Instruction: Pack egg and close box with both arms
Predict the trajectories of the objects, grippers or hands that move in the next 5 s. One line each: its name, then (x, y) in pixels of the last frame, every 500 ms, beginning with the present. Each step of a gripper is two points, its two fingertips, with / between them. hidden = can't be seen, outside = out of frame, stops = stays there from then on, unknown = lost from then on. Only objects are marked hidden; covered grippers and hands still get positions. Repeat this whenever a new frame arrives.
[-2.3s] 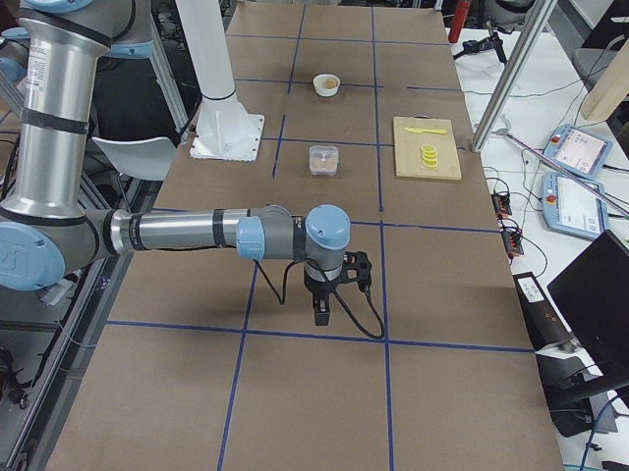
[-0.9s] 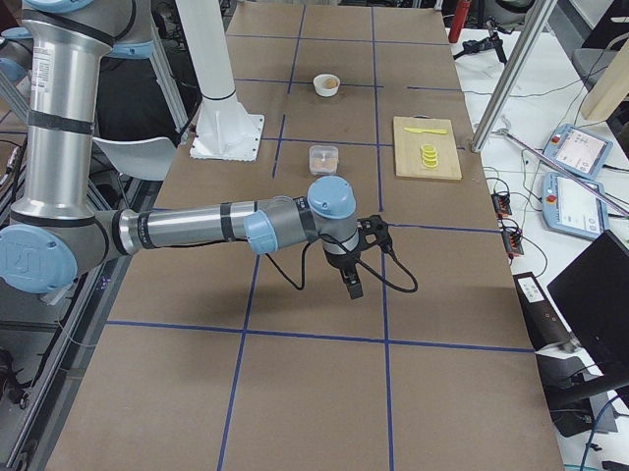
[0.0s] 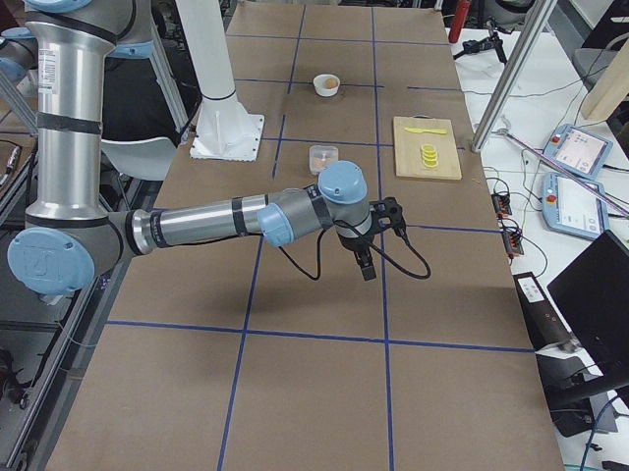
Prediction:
robot's left gripper: (380, 5)/(368, 10) (368, 39)/(357, 44) (350, 66)/(340, 72) (339, 77)/(331, 83) (334, 83)/(326, 88) (332, 83)/(324, 89) (332, 84)/(324, 89) stops

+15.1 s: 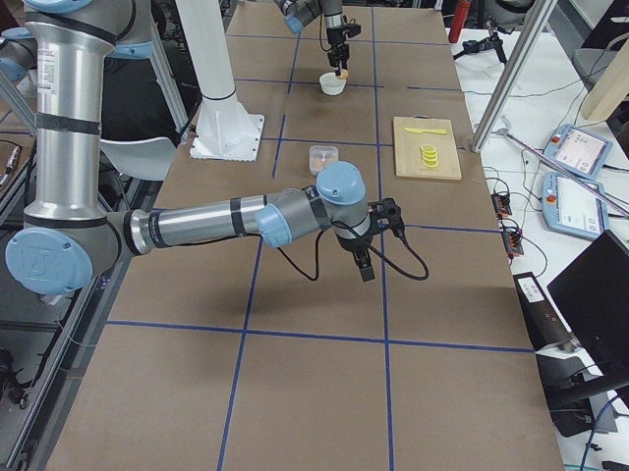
brown egg: (342, 74) (350, 80) (344, 95) (335, 110) (325, 125) (324, 134) (324, 143) (322, 146) (319, 147) (317, 148) (317, 152)
robot's left gripper: (344, 76)/(338, 80) (353, 82)/(347, 84) (345, 97)/(340, 97) (333, 112)/(330, 111) (325, 128)/(325, 126) (323, 141)/(323, 140) (322, 147)/(322, 147) (320, 148)/(320, 148) stops

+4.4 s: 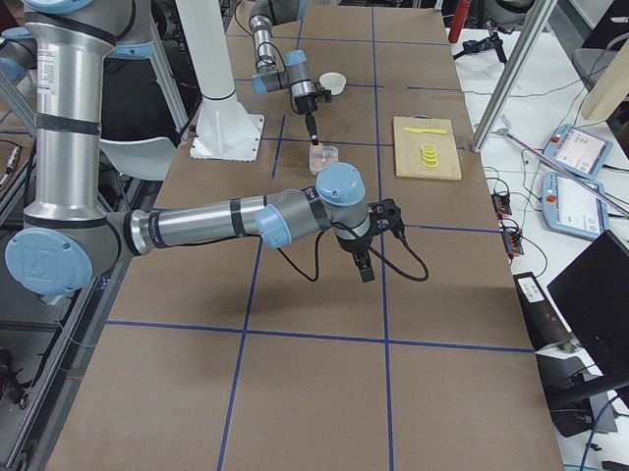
robot's left gripper: (316, 150)/(316, 149) (316, 149)/(316, 149) (316, 149)/(315, 148) (316, 136)/(314, 136) (338, 104)/(333, 108) (368, 62)/(360, 70) (375, 18)/(367, 28) outside/(363, 1) stops
robot's right gripper: (358, 247)/(368, 277) (357, 247)/(368, 277) (357, 247)/(367, 278) (357, 247)/(367, 278) (357, 246)/(366, 277) (355, 228)/(361, 258) (338, 187)/(339, 213) (321, 176)/(321, 200) (309, 184)/(308, 206) (314, 165)/(312, 184) (319, 143)/(317, 161)

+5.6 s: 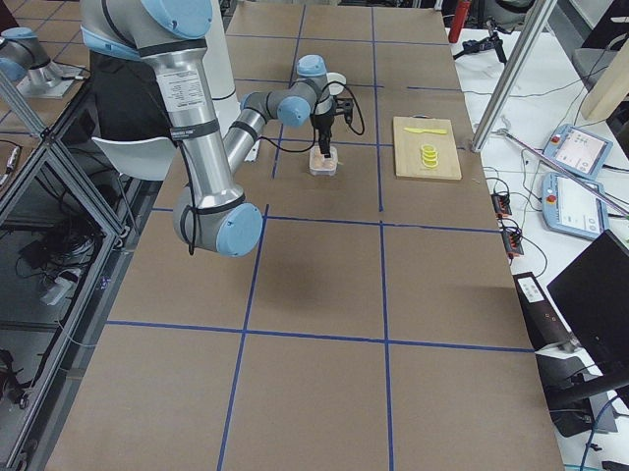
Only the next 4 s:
robot's right gripper: (335, 146)/(335, 164) (349, 182)/(355, 203) (345, 250)/(353, 278) (325, 296)/(331, 329) (323, 299)/(328, 333) (320, 299)/(324, 333) (312, 305)/(315, 339) stops

